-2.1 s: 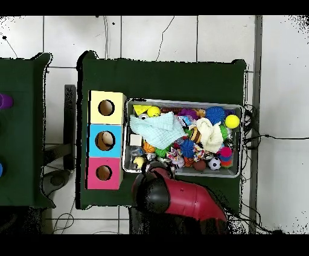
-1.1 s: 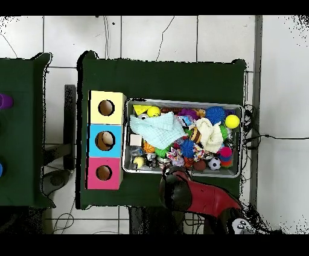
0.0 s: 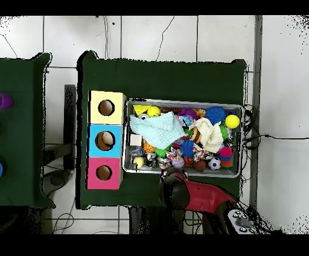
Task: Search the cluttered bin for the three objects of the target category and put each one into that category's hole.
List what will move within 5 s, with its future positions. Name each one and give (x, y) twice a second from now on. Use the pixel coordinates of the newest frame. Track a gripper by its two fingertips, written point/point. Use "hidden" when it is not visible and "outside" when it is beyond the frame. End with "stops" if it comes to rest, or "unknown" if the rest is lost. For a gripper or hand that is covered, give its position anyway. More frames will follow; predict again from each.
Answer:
gripper: (170, 169)/(179, 169) (170, 167)/(179, 167) (171, 163)/(180, 163) (175, 157)/(184, 157) (178, 150)/(187, 150) (175, 148)/(184, 148) (174, 147)/(183, 147) (174, 147)/(183, 147) (173, 146)/(181, 146) (172, 145)/(181, 145) (175, 144)/(180, 144)

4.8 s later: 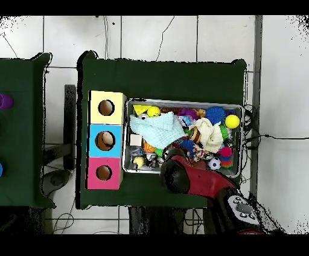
green spiky ball: (162, 150) (162, 150) (162, 150) (162, 150) (162, 150) (162, 150) (162, 151) (162, 152) (162, 151) (160, 149) (157, 144)
gripper: (172, 145)/(181, 145) (176, 143)/(176, 143) (176, 143)/(176, 143) (171, 144)/(181, 144) (171, 145)/(180, 145) (171, 146)/(180, 146) (168, 148)/(177, 148) (172, 147)/(172, 147) (171, 146)/(171, 146) (170, 144)/(170, 144) (163, 143)/(163, 143)

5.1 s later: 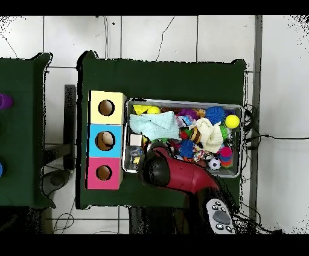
multicolored fabric tuft ball: hidden hidden hidden hidden (178, 154) (178, 151) (179, 150) (178, 149) (178, 148) (177, 149) (177, 151)
green spiky ball: (156, 143) (153, 139) (152, 137) (153, 136) (163, 141) hidden hidden hidden (164, 149) stops
gripper: (162, 141)/(162, 141) (155, 138)/(155, 138) (155, 139)/(155, 139) (156, 139)/(156, 139) (157, 137)/(167, 139) (163, 137)/(173, 140) (162, 140)/(172, 142) (169, 139)/(179, 141) (179, 144)/(188, 146) (175, 146)/(184, 148) (171, 148)/(180, 149)

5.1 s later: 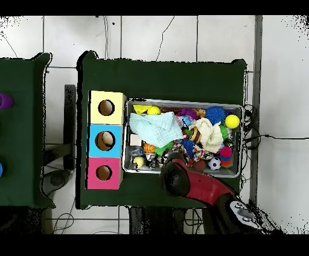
multicolored fabric tuft ball: (177, 151) (179, 153) (180, 154) (180, 154) (179, 154) (177, 153) (175, 151) (171, 147) (162, 142) (153, 142) (144, 147)
gripper: (171, 149)/(180, 150) (173, 153)/(182, 154) (177, 153)/(186, 154) (178, 152)/(187, 153) (181, 153)/(181, 153) (177, 152)/(177, 152) (177, 150)/(177, 150) (172, 143)/(172, 143) (163, 140)/(163, 140) (154, 140)/(154, 140) (145, 147)/(145, 147)

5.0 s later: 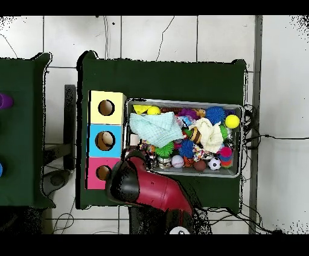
multicolored fabric tuft ball: (144, 147) (137, 150) (133, 142) (130, 130) (127, 129) (118, 129) (114, 127) (112, 123) (111, 119) (109, 116) (107, 112)
gripper: (143, 148)/(143, 148) (137, 150)/(137, 150) (132, 139)/(132, 139) (133, 129)/(133, 129) (130, 127)/(130, 127) (120, 128)/(120, 128) (114, 125)/(114, 125) (114, 122)/(114, 122) (113, 118)/(113, 118) (109, 114)/(109, 114) (108, 111)/(108, 111)

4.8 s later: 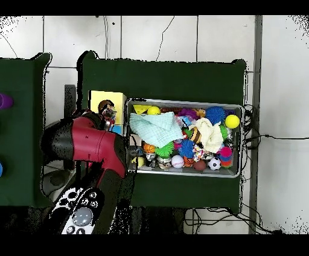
multicolored fabric tuft ball: (108, 114) (106, 109) (106, 107) (106, 107) (107, 107) (109, 104) (111, 101) stops
gripper: (108, 113)/(108, 113) (106, 108)/(106, 108) (106, 106)/(106, 106) (106, 106)/(106, 106) (107, 106)/(107, 106) (109, 103)/(109, 103) (112, 99)/(112, 99) stops

